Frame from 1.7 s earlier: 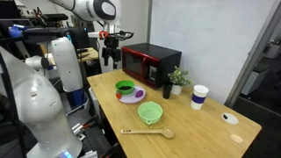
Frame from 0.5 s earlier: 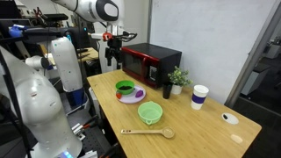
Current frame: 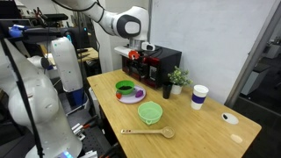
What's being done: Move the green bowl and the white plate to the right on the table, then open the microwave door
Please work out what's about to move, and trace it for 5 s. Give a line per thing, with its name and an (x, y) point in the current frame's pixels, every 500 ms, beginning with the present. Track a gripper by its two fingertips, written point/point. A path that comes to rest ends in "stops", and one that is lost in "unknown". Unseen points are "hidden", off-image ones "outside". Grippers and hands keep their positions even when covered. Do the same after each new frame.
gripper: (141, 80)/(131, 75) (154, 94)/(143, 88) (156, 97)/(145, 90) (156, 97)/(145, 90) (156, 101)/(146, 95) (153, 100)/(142, 95) (148, 103)/(137, 97) (144, 108)/(132, 103) (144, 107)/(132, 103) (146, 110)/(134, 107) (148, 111)/(141, 109)

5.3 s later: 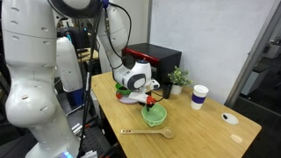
light green bowl with handles: (154, 115) (166, 117) (177, 119) (189, 122) (195, 123) (194, 121) (192, 121) stops
gripper: (149, 110)/(145, 109) (157, 112)/(156, 111) (168, 113)/(167, 112) (177, 117)/(176, 117) (185, 119)/(184, 118) (182, 115)/(182, 115) (182, 118)/(181, 117) (183, 115)/(176, 112) (190, 103)/(177, 98) (188, 91)/(175, 87) (170, 87)/(157, 82)

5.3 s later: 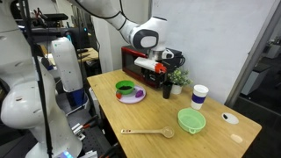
gripper: (159, 86)/(147, 81) (142, 89)/(131, 84) (137, 91)/(127, 85) (137, 91)/(127, 85) (137, 91)/(127, 85) (137, 91)/(127, 85) (138, 91)/(127, 86) (138, 96)/(128, 90) (138, 101)/(129, 94) (140, 102)/(132, 95) (141, 102)/(134, 96)

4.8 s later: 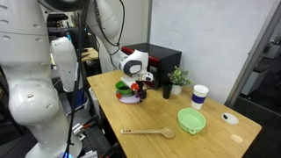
gripper: (141, 102)/(134, 95) (142, 103)/(134, 97) (142, 104)/(135, 98) (141, 104)/(135, 99) (138, 103)/(137, 101) (138, 102)/(137, 102) (139, 102)/(134, 98) (138, 102)/(131, 96) (136, 106)/(130, 99) (136, 105)/(133, 102) (137, 103)/(136, 102)

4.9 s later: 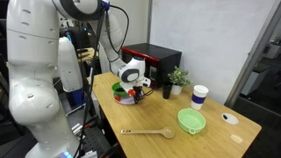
pale lavender plate: (129, 95) (131, 97) (136, 104) (142, 108) (148, 110) (155, 110) (157, 110) stops
green bowl of black beans: (122, 89) (124, 91) (128, 97) (133, 101) (139, 102) (146, 102) stops
red toy strawberry: (117, 98) (120, 100) (125, 108) (131, 113) (137, 114) (145, 115) stops
gripper: (137, 103)/(136, 102) (139, 104)/(139, 104) (147, 112)/(147, 111) (154, 117)/(153, 116) (161, 118)/(160, 118) (168, 120)/(168, 119) (173, 122)/(169, 119) (178, 120)/(167, 113) (180, 106)/(168, 99) (168, 81)/(155, 77) (147, 68)/(136, 65)

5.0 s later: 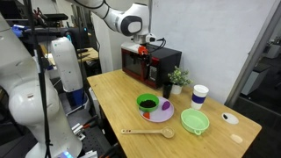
gripper: (147, 68)/(136, 65) (138, 65)/(128, 62) (138, 65)/(128, 62) (138, 65)/(128, 62) (141, 64)/(131, 60) (144, 62)/(135, 59) (145, 63)/(137, 60) (146, 65)/(138, 62) (147, 64)/(139, 61) (149, 64)/(142, 62) (148, 64)/(144, 63)

